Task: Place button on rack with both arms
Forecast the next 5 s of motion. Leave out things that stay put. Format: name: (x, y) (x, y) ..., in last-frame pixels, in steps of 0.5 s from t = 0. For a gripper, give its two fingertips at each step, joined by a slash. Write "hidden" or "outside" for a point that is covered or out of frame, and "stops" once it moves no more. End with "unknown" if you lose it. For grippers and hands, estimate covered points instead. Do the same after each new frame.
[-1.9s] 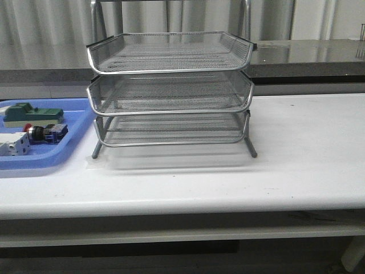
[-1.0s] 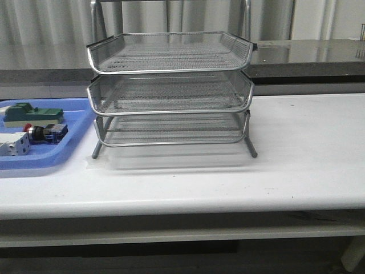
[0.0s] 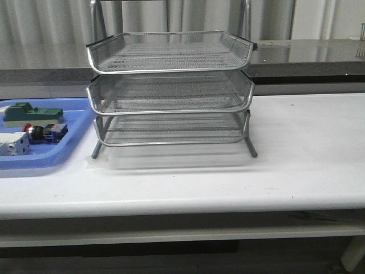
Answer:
silver mesh sliding tray: (171, 93) (171, 93) (171, 93) (171, 93) (171, 93) (171, 93) (169, 94) (169, 106) (168, 114) stops
robot's right gripper: outside outside (296, 82)/(317, 101) (253, 91)/(267, 109) (236, 95)/(248, 112) (236, 101)/(242, 110) (235, 110)/(238, 114) (250, 132)/(254, 138) (258, 145)/(262, 150) (250, 136)/(275, 167) (268, 107)/(297, 138)

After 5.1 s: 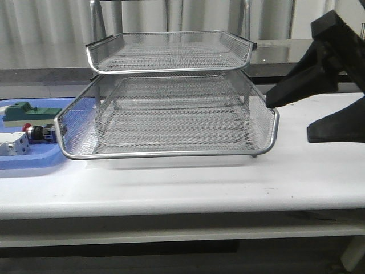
robot's right gripper: (275, 103)/(307, 134) outside outside outside outside stops

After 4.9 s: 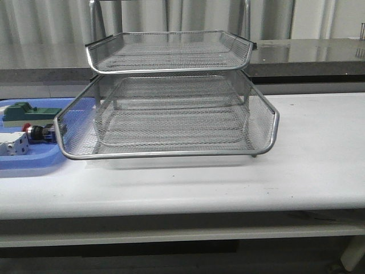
red-capped push button: (46, 134) (46, 134) (46, 134) (46, 134) (46, 134) (46, 134) (44, 134) (39, 133) (38, 134) (36, 132) (30, 114)
robot's left gripper: outside outside outside outside/(16, 58) (26, 90)/(35, 108) (32, 107)/(39, 124) (39, 116)/(46, 134) (31, 119)/(40, 135) (34, 126)/(41, 139) (37, 129)/(41, 136) (34, 111)/(39, 117)

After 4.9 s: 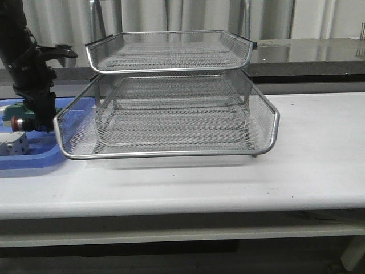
red-capped push button: (33, 124) (20, 76) (7, 27) (51, 42) (108, 71) (159, 99) (162, 114) (163, 118) stops
robot's left gripper: (35, 120)/(39, 126) (28, 83)/(35, 89) outside/(8, 24) outside outside (172, 88)/(178, 94) (174, 98)/(182, 107) (175, 93)/(187, 106) (160, 43)/(174, 50) outside outside

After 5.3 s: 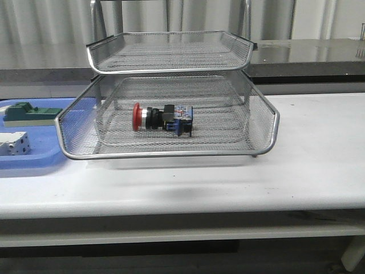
silver mesh sliding tray: (168, 115) (168, 115) (168, 115) (168, 115) (168, 115) (168, 115) (168, 115) (168, 115) (167, 114) (167, 108) (169, 94)
red-capped push button: (163, 119) (163, 119) (163, 119) (163, 119) (163, 119) (163, 119) (163, 119) (163, 119) (162, 118) (163, 112) (168, 93)
robot's right gripper: outside outside outside outside outside outside (288, 135)/(289, 135) (220, 214)/(220, 214) (180, 191)/(180, 191) (170, 174)/(170, 174) (198, 140)/(198, 140)

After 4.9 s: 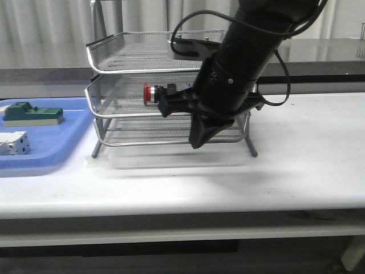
robot's right gripper: (194, 144)/(194, 144) (202, 133)/(202, 133) (218, 119)/(218, 119) (341, 91)/(341, 91) outside outside outside outside outside outside outside

